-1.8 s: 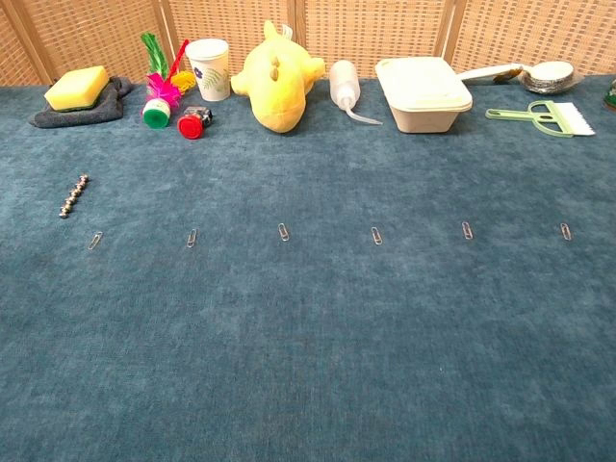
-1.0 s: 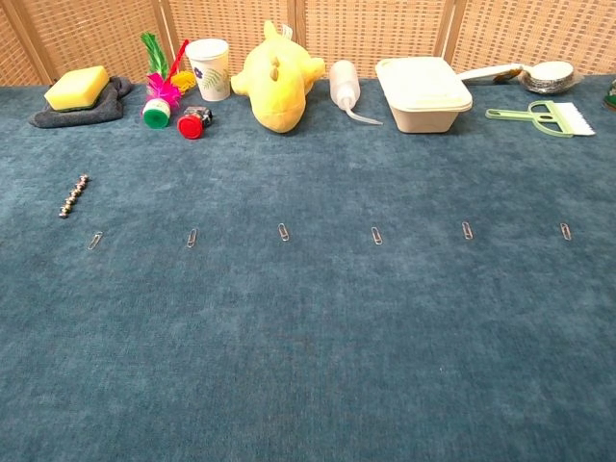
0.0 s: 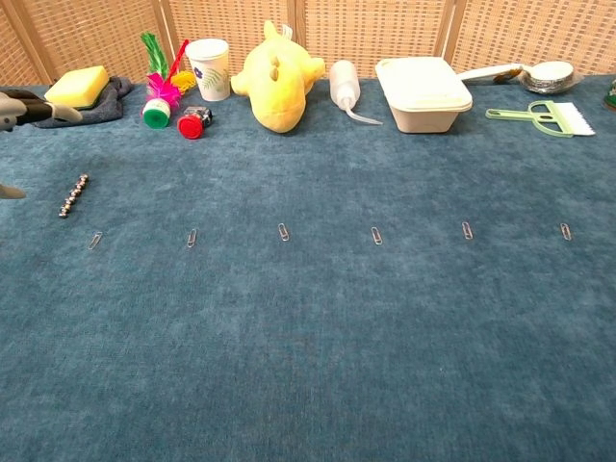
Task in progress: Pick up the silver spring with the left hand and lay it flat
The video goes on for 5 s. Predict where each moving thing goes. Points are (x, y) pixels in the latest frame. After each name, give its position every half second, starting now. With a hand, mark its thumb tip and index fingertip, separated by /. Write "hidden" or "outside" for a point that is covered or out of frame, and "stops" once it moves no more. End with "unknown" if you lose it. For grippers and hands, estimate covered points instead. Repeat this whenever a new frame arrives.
silver spring (beaded metal rod): (74, 196) (74, 196) (77, 195) (90, 191) (104, 188) (99, 193) stops
left robot hand: (24, 195)/(81, 118) (44, 203)/(101, 128) (65, 207)/(121, 135) (93, 199)/(144, 127) (124, 187)/(162, 122) (119, 185)/(137, 153) (114, 194)/(121, 172) (114, 196)/(122, 178) (114, 197)/(124, 181) (116, 197)/(124, 185) (114, 200)/(119, 189)

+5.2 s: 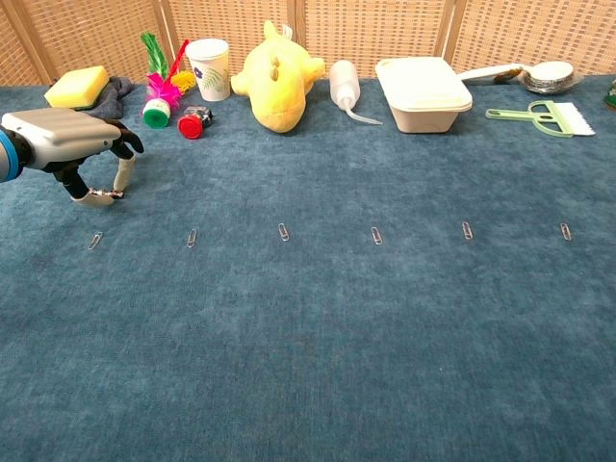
silver spring (beaded metal rod): (96, 193) (94, 193) (90, 193) (82, 157) (19, 142) hidden hidden hidden (1, 181) (33, 171) (113, 206)
metal paper clip: hidden hidden hidden hidden hidden hidden hidden (1, 247) (9, 216) (42, 180) (93, 194)
left robot hand: (113, 201)/(117, 191) (110, 202)/(113, 193) (108, 195)/(108, 185) (81, 152)/(81, 139) (8, 133)/(8, 119) outside outside outside outside outside (37, 134)/(25, 126)

